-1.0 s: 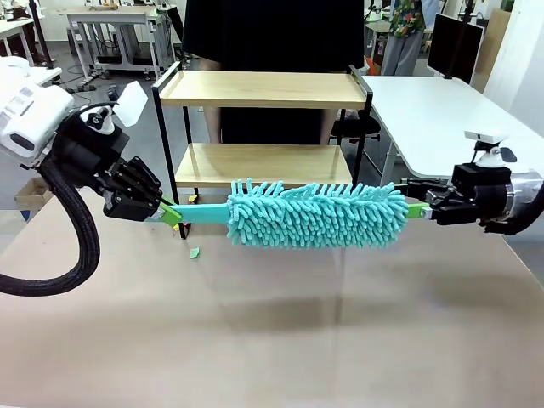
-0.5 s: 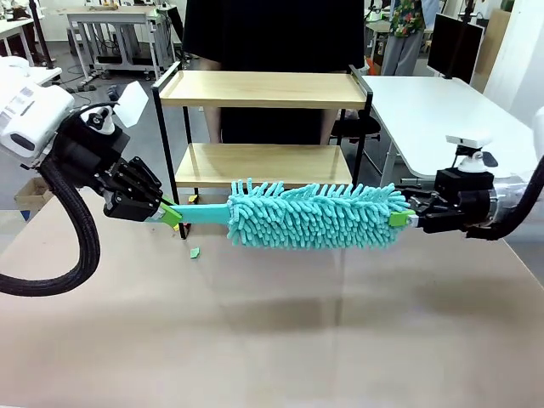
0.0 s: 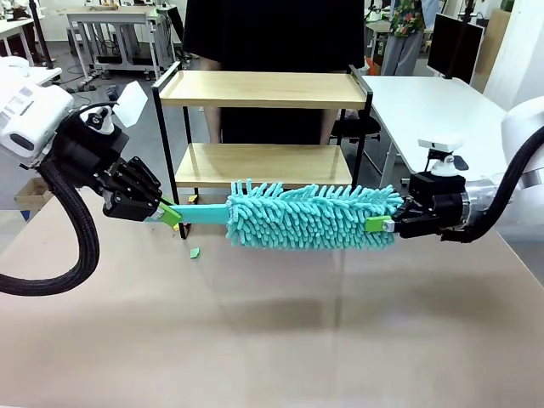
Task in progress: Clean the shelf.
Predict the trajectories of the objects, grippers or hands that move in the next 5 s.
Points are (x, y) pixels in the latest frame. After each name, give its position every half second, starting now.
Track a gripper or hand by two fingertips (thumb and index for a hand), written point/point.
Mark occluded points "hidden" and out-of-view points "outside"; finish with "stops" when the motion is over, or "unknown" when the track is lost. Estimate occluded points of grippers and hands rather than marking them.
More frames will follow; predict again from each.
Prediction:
turquoise microfiber duster: (286, 216) (284, 216) (284, 217) (284, 219) (283, 220) (289, 205) (341, 116) (466, 10) (509, 37) (493, 118) (477, 137)
robot's left gripper: (177, 221)/(178, 216) (176, 221)/(177, 216) (176, 221)/(177, 216) (173, 218)/(176, 203) (109, 170)/(120, 149) (48, 163)/(65, 143) (59, 166)/(75, 145) stops
robot's right gripper: (343, 209)/(356, 221) (341, 212)/(351, 221) (343, 217)/(346, 219) (343, 219)/(347, 222) (344, 219)/(347, 223) (344, 218)/(347, 222) (398, 107)/(400, 112) (538, 4)/(534, 6) outside (530, 137)/(525, 137) (516, 150)/(511, 149)

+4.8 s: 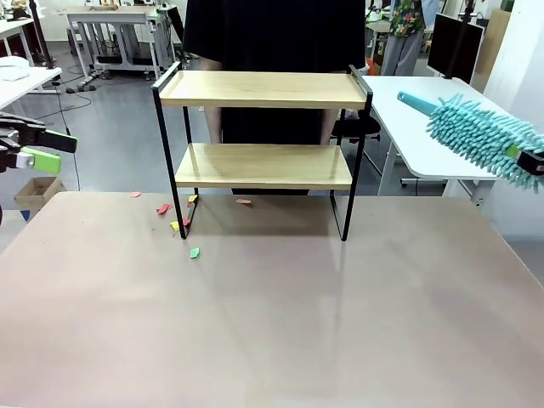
turquoise microfiber duster: (476, 137) (479, 136) (481, 136) (482, 136) (481, 136) (480, 135) (478, 131) (474, 127) (470, 123) hidden hidden
human hand on the right: outside outside (425, 130)/(400, 161) (432, 111)/(420, 136) (438, 107)/(426, 126) (443, 102)/(430, 117) (441, 98)/(428, 114) (434, 95)/(421, 112) (427, 92)/(414, 109) outside outside
robot's right gripper: (513, 150)/(508, 150) (519, 149)/(514, 149) (519, 149)/(513, 149) (519, 149)/(513, 149) (524, 150)/(511, 149) (532, 151)/(508, 150) outside/(542, 109) outside outside stops

